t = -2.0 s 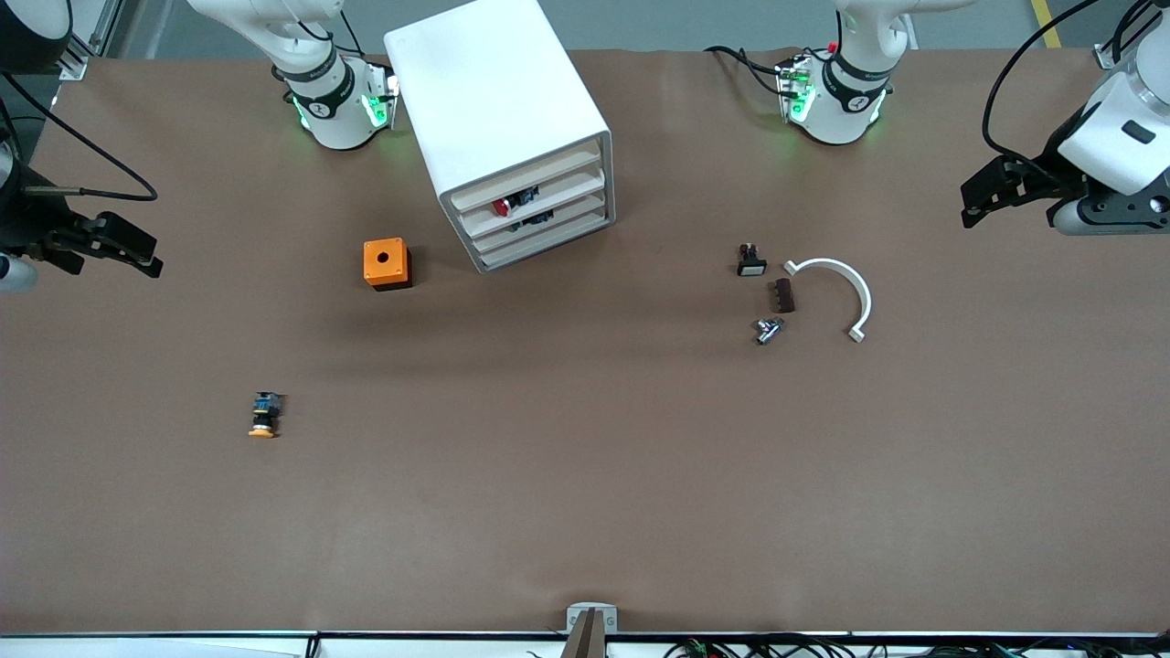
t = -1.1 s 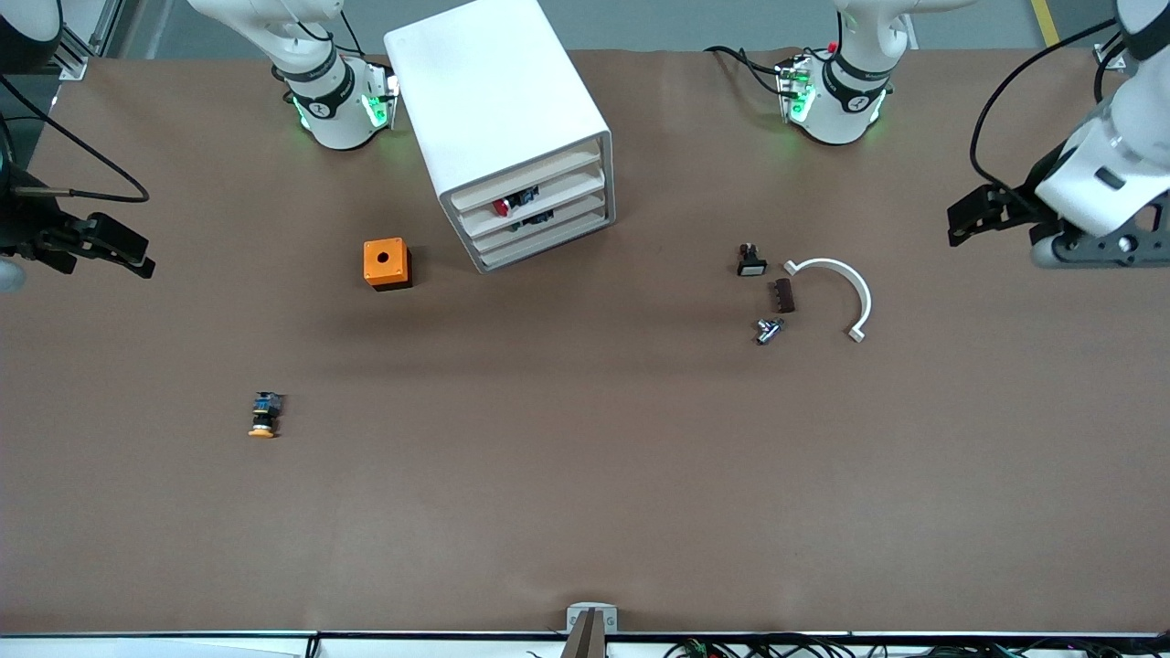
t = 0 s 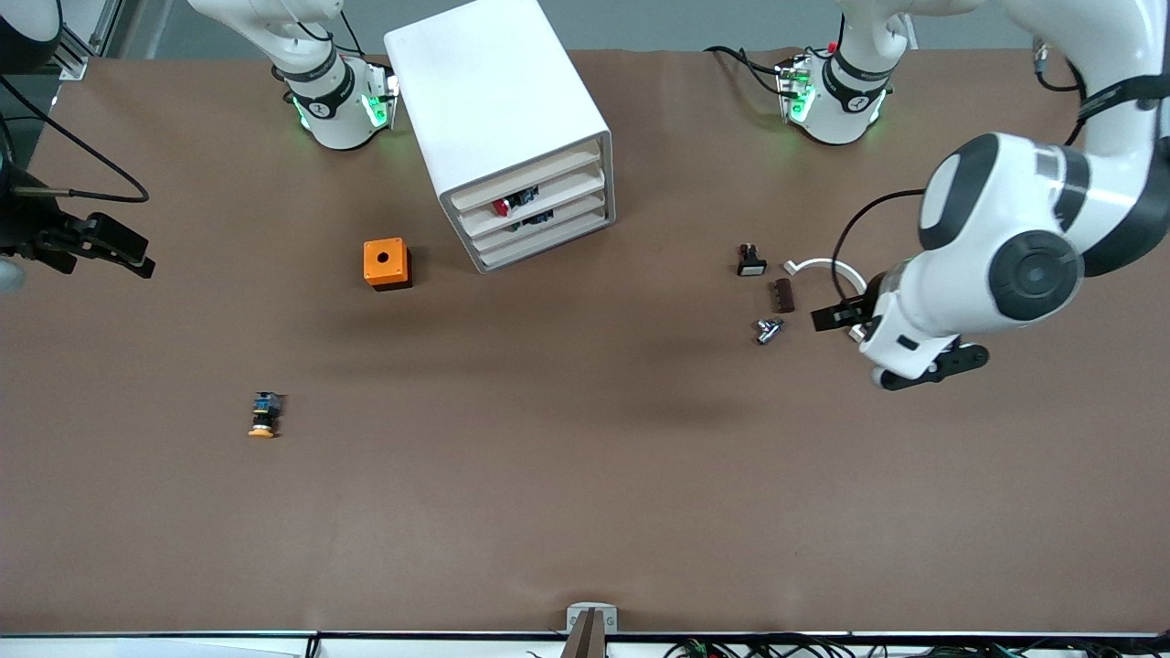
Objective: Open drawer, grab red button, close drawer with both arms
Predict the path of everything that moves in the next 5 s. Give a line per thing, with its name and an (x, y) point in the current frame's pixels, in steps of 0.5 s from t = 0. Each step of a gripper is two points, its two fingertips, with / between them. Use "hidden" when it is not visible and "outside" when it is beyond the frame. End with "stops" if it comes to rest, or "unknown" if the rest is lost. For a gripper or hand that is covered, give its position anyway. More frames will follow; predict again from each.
robot's left gripper: (823, 317)/(883, 300) (722, 319)/(772, 290) (653, 299)/(695, 263) (625, 289)/(653, 243) (601, 273)/(605, 225) (598, 252)/(587, 210) (578, 238)/(567, 204) (569, 232)/(557, 204) (562, 222)/(553, 199) (554, 210)/(546, 189) (548, 199)/(543, 183)
robot's right gripper: (77, 268)/(149, 272) (75, 267)/(147, 272) (82, 268)/(155, 271) (90, 266)/(162, 268) (91, 265)/(163, 268) (84, 267)/(155, 270) (85, 266)/(155, 270) (87, 266)/(157, 269) (94, 257)/(162, 265) (116, 252)/(182, 263) (123, 246)/(190, 257)

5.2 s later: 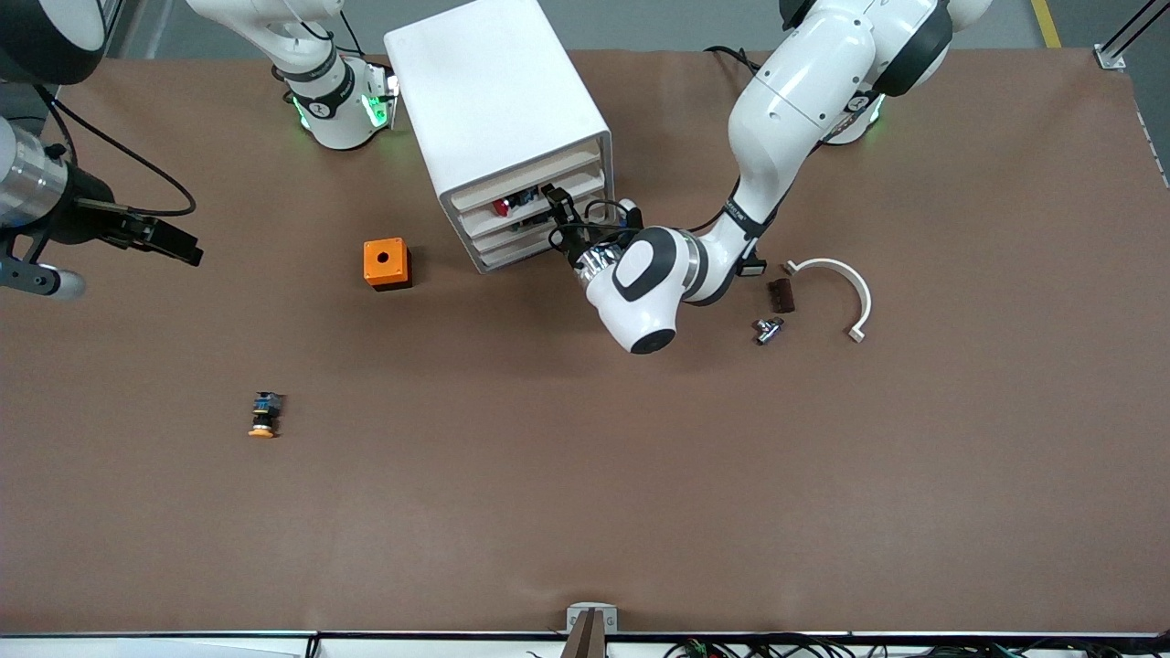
red push button: (516, 199) (517, 206) (537, 241) (548, 266) (547, 269) (547, 269) (547, 269) (547, 269) (546, 269) (538, 273) (492, 296)
white drawer: (512, 154) (516, 163) (535, 201) (545, 226) stops
robot's left gripper: (548, 199)/(544, 185) (549, 205)/(547, 199) (570, 247)/(568, 242) (582, 276)/(580, 264) (608, 317)/(603, 279) (686, 359)/(682, 312) (747, 377)/(752, 324) (800, 373)/(819, 317) (812, 371)/(842, 317) (818, 364)/(869, 327) (790, 358)/(846, 331)
robot's right gripper: (134, 242)/(199, 258) (183, 225)/(238, 257) (248, 207)/(294, 249) (323, 214)/(364, 259) (404, 228)/(442, 273) (494, 222)/(529, 263) (519, 229)/(554, 266) (534, 233)/(566, 268) (545, 242)/(566, 265) (548, 249)/(562, 265) (515, 268)/(532, 284)

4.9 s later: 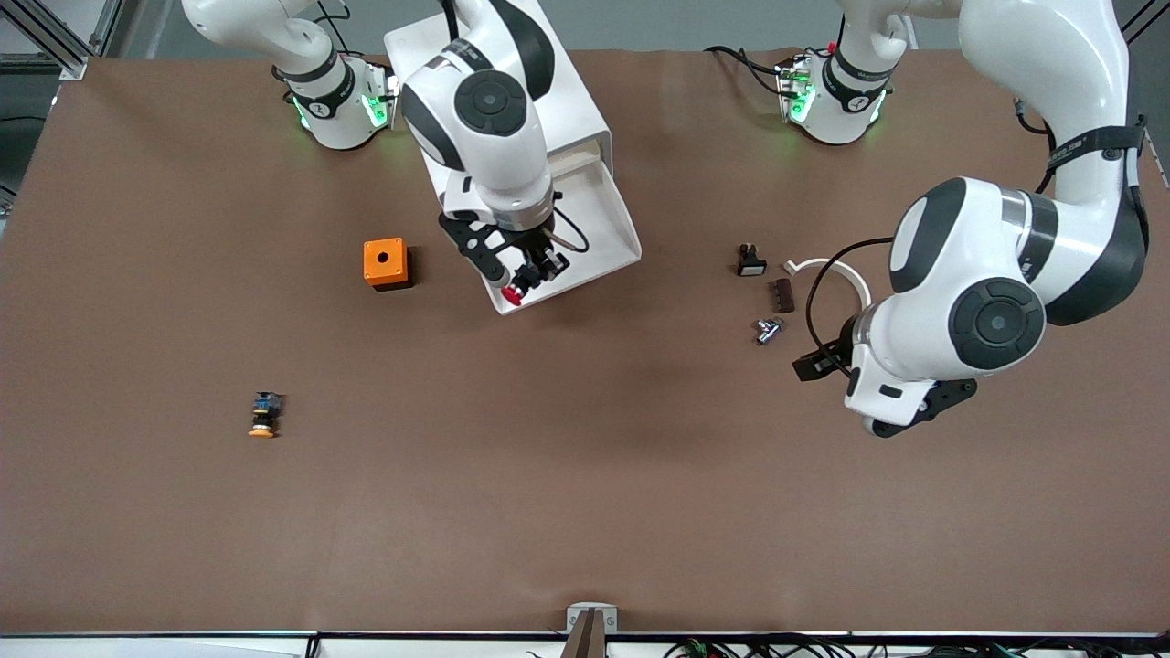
red push button: (525, 281) (411, 334) (315, 387) (279, 427) (281, 437) (302, 427) (323, 418) (330, 413) stops
white drawer: (545, 228) (545, 228) (545, 228) (545, 228) (539, 215) (528, 190) (517, 166) (513, 157) stops
robot's left gripper: (805, 362)/(861, 334) (739, 354)/(795, 333) (666, 359)/(720, 344) (601, 325)/(652, 312) (577, 303)/(626, 290) (555, 269)/(602, 254) (536, 222)/(582, 207) (534, 222)/(581, 208) (608, 311)/(657, 284) (702, 352)/(753, 316) (795, 350)/(851, 316)
robot's right gripper: (530, 259)/(546, 275) (431, 301)/(451, 315) (308, 350)/(331, 360) (292, 405)/(315, 411) (258, 422)/(279, 425) (294, 411)/(314, 415) (321, 396)/(341, 400) (315, 389)/(341, 395) (291, 379)/(339, 389) (296, 376)/(344, 385) (303, 379)/(352, 387)

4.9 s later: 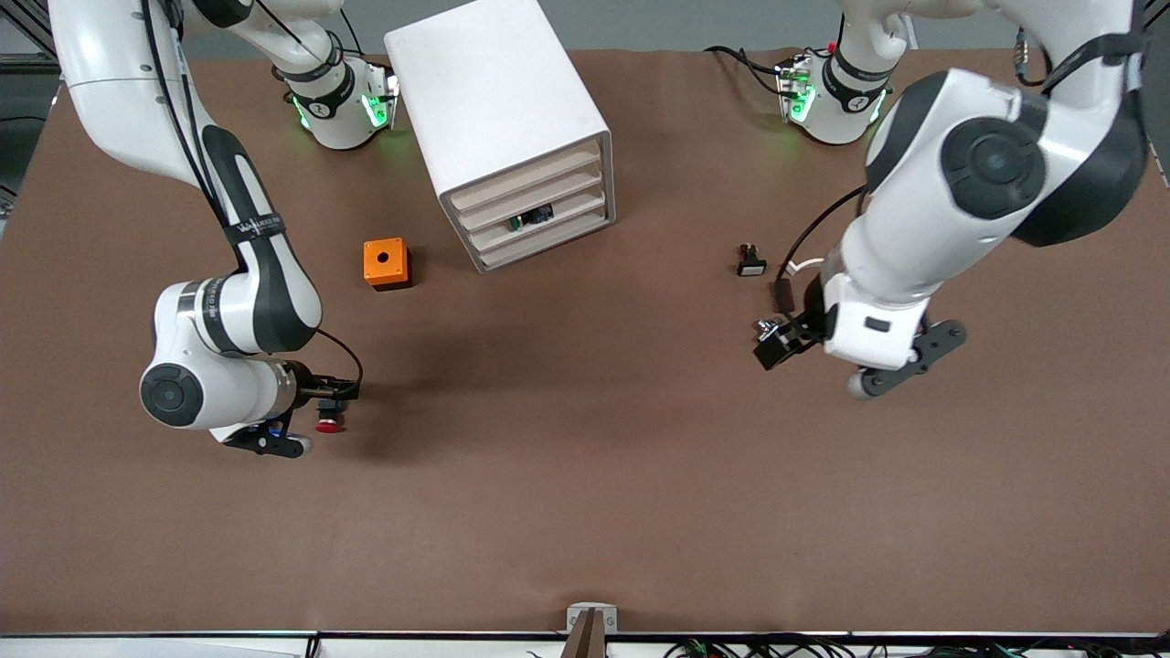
robot's left gripper: (769, 361)/(825, 328) (839, 330)/(899, 296) (869, 297)/(938, 272) (965, 266)/(1044, 250) (1021, 212)/(1107, 199) (1019, 190)/(1104, 177) (1006, 172)/(1090, 160) (983, 172)/(1067, 163) (971, 179)/(1052, 172) (970, 195)/(1049, 188) (969, 198)/(1047, 190)
robot's right gripper: (303, 377)/(352, 386) (304, 379)/(354, 387) (304, 381)/(354, 388) (272, 393)/(325, 395) (142, 378)/(204, 378) (83, 296)/(150, 294) (61, 277)/(130, 276) (49, 277)/(122, 276) (58, 268)/(129, 266) stops

